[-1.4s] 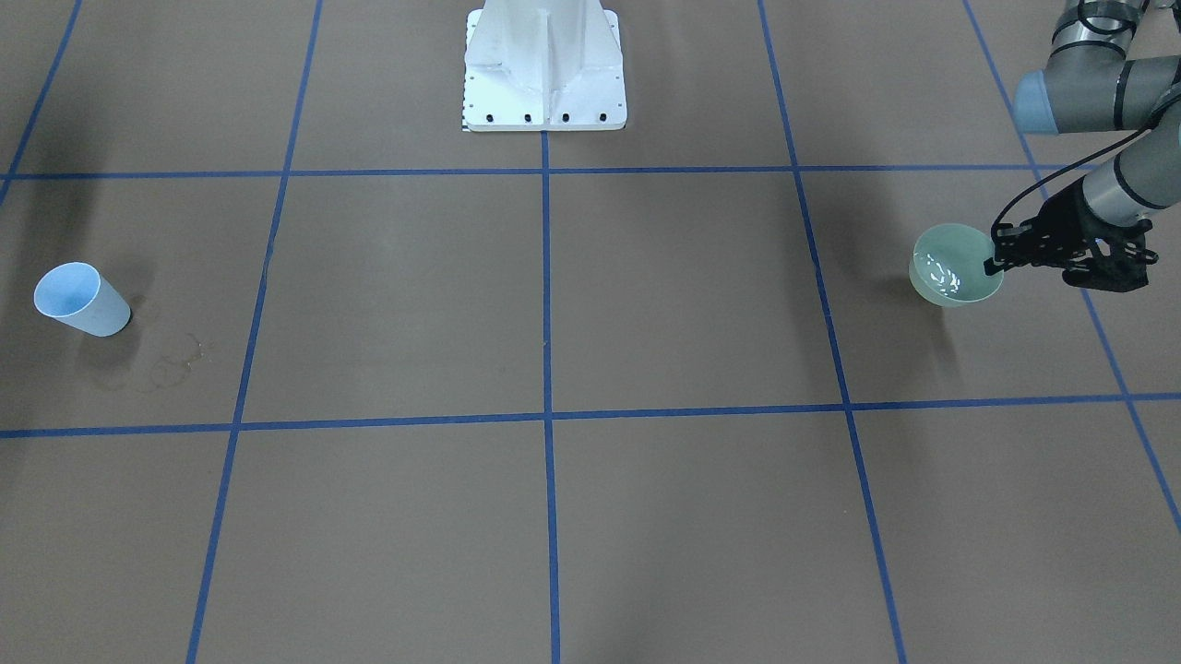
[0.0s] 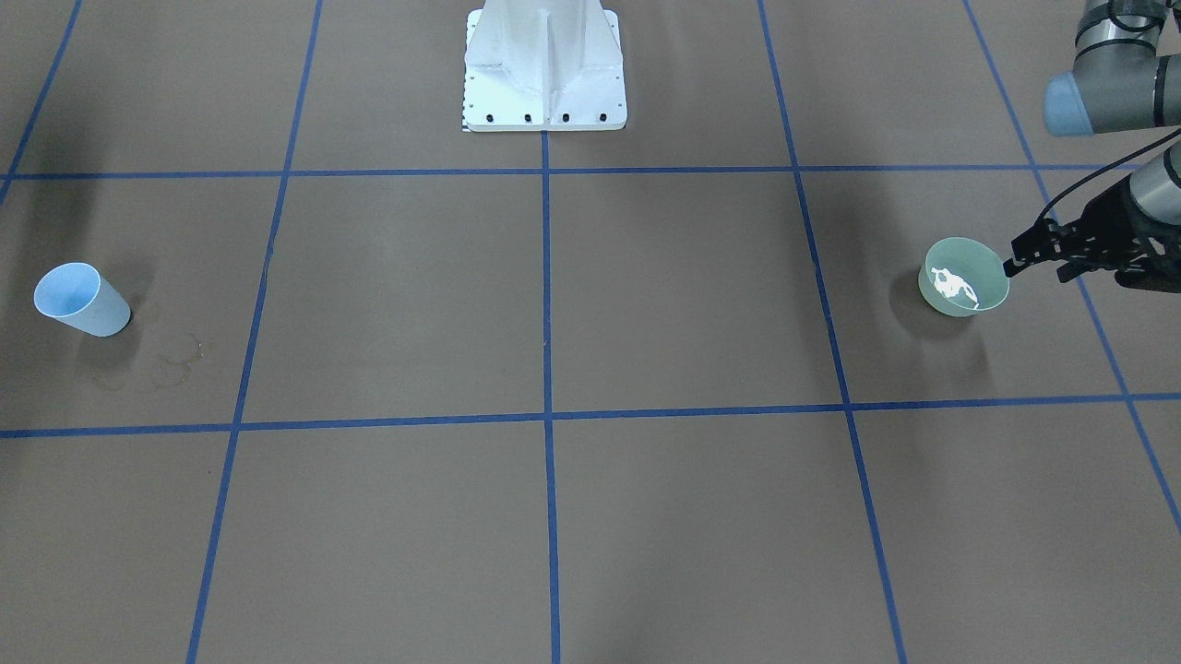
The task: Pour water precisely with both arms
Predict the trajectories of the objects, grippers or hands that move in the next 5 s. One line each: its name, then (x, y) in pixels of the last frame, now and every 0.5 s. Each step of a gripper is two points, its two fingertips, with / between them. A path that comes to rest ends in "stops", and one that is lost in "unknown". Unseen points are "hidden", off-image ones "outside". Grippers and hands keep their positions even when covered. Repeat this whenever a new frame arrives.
robot's left gripper: (1058, 279)/(1012, 273) (1157, 273)/(1091, 259) outside/(1154, 248) outside/(1163, 250) outside/(1162, 250) outside/(1162, 245) outside outside outside outside outside

